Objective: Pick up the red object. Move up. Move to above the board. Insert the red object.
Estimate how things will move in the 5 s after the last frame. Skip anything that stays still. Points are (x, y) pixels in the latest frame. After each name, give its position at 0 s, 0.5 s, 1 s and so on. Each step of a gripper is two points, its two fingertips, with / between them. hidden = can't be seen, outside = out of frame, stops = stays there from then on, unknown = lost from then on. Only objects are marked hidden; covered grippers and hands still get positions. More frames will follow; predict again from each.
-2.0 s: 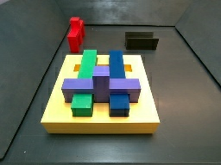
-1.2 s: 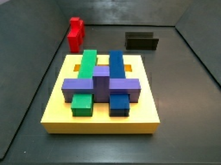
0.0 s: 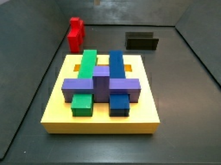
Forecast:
robot gripper: (97, 5)/(99, 0) (92, 10)/(94, 2) (82, 19)/(86, 10) (75, 26)/(80, 17) (72, 28)/(77, 19) (73, 29)/(77, 19) (73, 28)/(78, 20) (74, 27)/(78, 21) (75, 26)/(77, 21) (77, 26)/(78, 22) (78, 25)/(80, 21)

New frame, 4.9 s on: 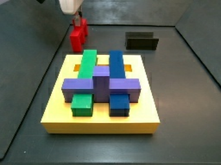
red three-pronged block: (79, 33) hidden hidden hidden (110, 1) (115, 0) (111, 0) (107, 0) (105, 0) (103, 4) (95, 28)
robot gripper: (78, 25)/(80, 21) outside outside outside outside outside outside outside outside outside (102, 20)/(83, 20)

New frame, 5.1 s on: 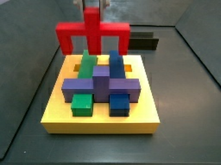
red three-pronged block: (93, 33) (97, 38) (105, 40) (104, 42) (103, 42) (103, 42) (104, 42) (104, 42) (105, 42) (104, 42) (103, 42)
robot gripper: (102, 20)/(83, 20) (106, 26)/(87, 26) (114, 28)/(96, 28) (112, 31)/(95, 31) (111, 31)/(94, 31) (111, 31)/(94, 31) (112, 31)/(95, 31) (113, 31)/(96, 31) (113, 31)/(96, 31) (113, 31)/(95, 31) (111, 31)/(94, 31)

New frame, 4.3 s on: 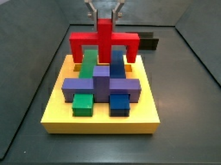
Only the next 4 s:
red three-pronged block: (105, 42) (103, 42) (102, 42) (101, 43) (105, 47) (105, 51) (103, 53) (102, 54) (103, 56)
robot gripper: (113, 31)/(96, 31) (112, 31)/(95, 31) (110, 31)/(93, 31) (110, 32)/(93, 32) (114, 37)/(97, 36) (114, 41)/(97, 40) (112, 43)/(95, 42) (111, 44)/(94, 43) (112, 46)/(95, 45)

